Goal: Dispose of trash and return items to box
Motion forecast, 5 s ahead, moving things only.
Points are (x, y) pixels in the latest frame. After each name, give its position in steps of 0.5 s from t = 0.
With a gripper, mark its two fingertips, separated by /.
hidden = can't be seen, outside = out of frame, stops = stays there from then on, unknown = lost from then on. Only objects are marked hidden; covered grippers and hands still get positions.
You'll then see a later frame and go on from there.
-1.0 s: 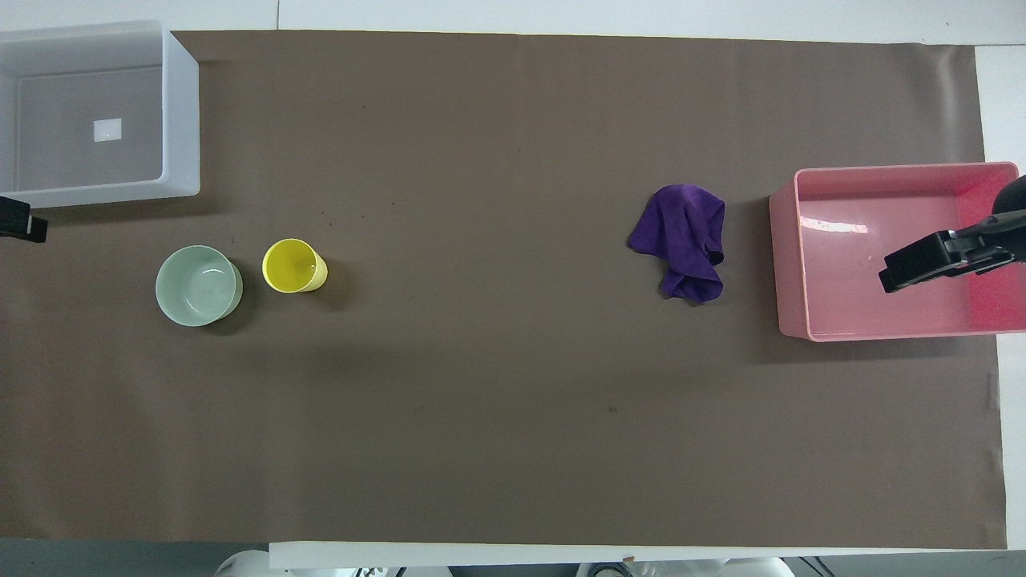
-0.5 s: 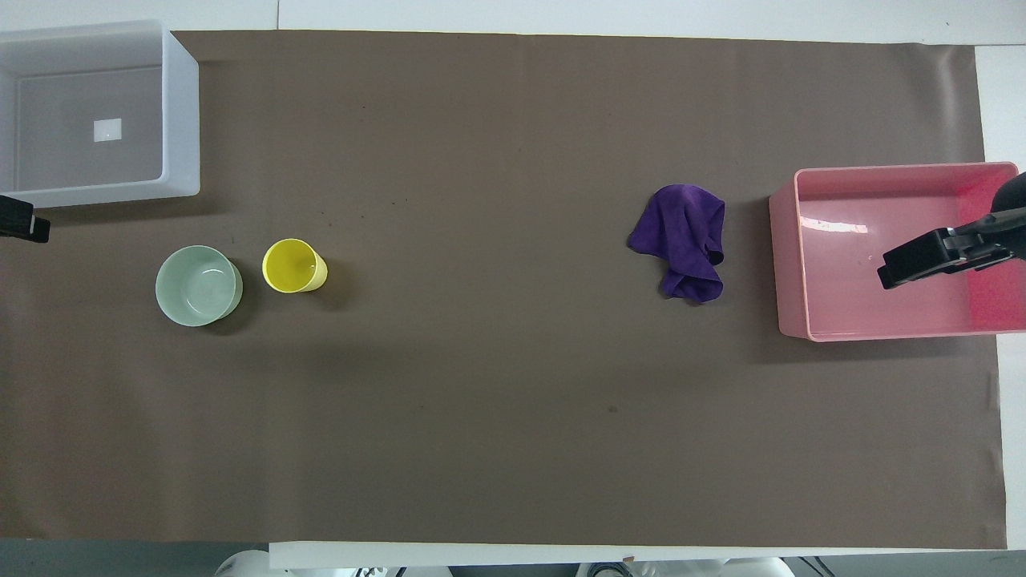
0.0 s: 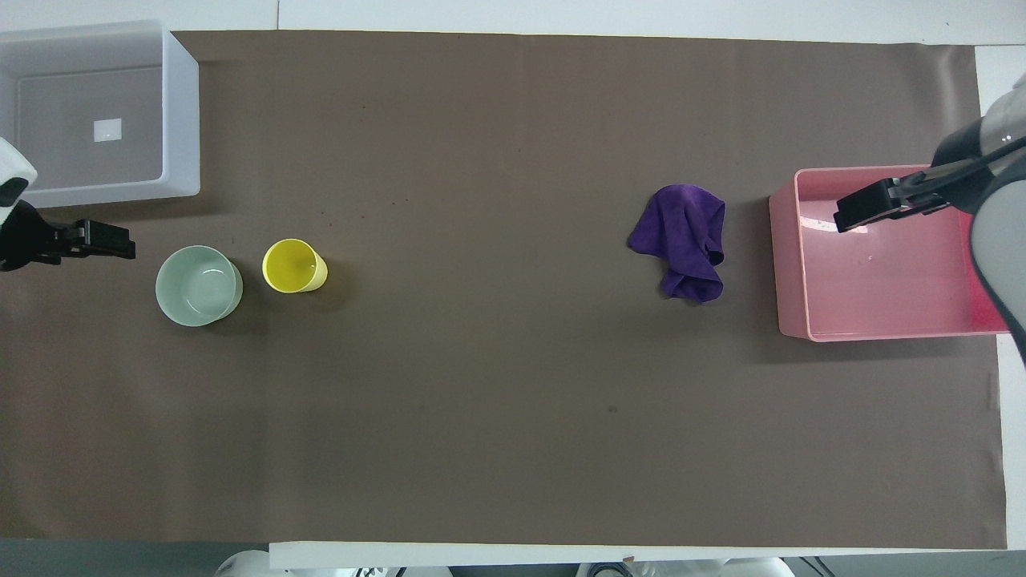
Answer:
pale green bowl: (199, 285) (199, 285) (201, 286) (155, 254) (72, 128) (101, 109) (118, 104) stops
purple cloth: (681, 239) (681, 239) (681, 239) (691, 237) (786, 218) (891, 233) (886, 259) (858, 269) (850, 272) stops
robot's left gripper: (125, 248)/(54, 254) (187, 304)/(128, 309) (191, 304)/(162, 306) (129, 275)/(127, 276) (22, 136)/(20, 137) (75, 125)/(71, 127) (68, 76)/(18, 95) (191, 180)/(127, 198) (312, 270)/(256, 281) (298, 269)/(256, 279) (289, 273)/(260, 280)
robot's right gripper: (921, 206)/(843, 223) (779, 213)/(718, 228) (725, 230)/(674, 245) (693, 242)/(685, 244) (785, 219)/(778, 220) (921, 233)/(914, 234) (884, 268)/(876, 270) (910, 254)/(863, 264) (893, 217)/(828, 224) (928, 222)/(853, 229) (977, 237)/(897, 255)

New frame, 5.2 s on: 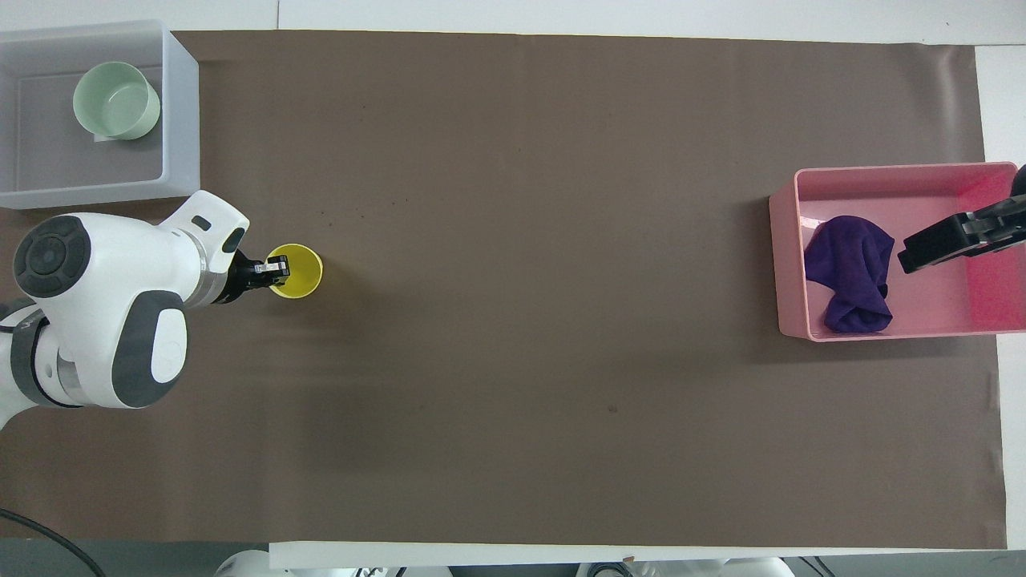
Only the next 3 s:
yellow cup: (293, 271) (246, 224) (54, 103) (53, 82) (89, 98) stops
robot's left gripper: (279, 275)/(271, 277) (229, 232)/(227, 233) (5, 104)/(2, 105) (34, 99)/(32, 100) (70, 115)/(61, 120) (93, 96)/(42, 121) (79, 125)/(14, 152)

